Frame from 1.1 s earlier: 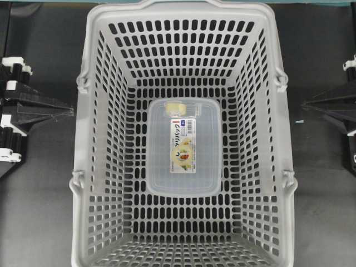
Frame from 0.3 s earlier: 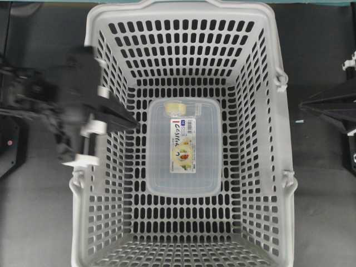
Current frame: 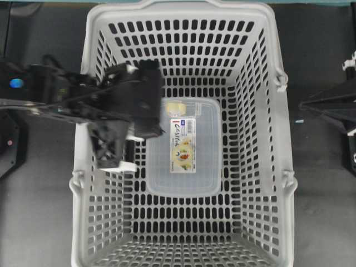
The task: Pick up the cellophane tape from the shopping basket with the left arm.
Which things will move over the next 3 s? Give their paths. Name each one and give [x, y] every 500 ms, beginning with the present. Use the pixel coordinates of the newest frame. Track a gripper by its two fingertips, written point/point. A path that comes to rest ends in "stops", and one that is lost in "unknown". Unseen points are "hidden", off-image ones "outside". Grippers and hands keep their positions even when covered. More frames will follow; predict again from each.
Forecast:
yellowish cellophane tape roll: [182, 155] [182, 155] [182, 155] [182, 155] [182, 154] [183, 151] [185, 140]
robot's left gripper: [164, 131]/[164, 135] [185, 127]/[181, 169] [186, 134]/[183, 174] [188, 136]/[185, 175] [188, 148]/[185, 170] [191, 144]/[189, 168] [194, 124]/[191, 153]
robot's right gripper: [318, 103]/[317, 94] [318, 103]/[317, 94] [318, 104]/[317, 95] [322, 127]/[316, 73] [329, 124]/[322, 72] stops

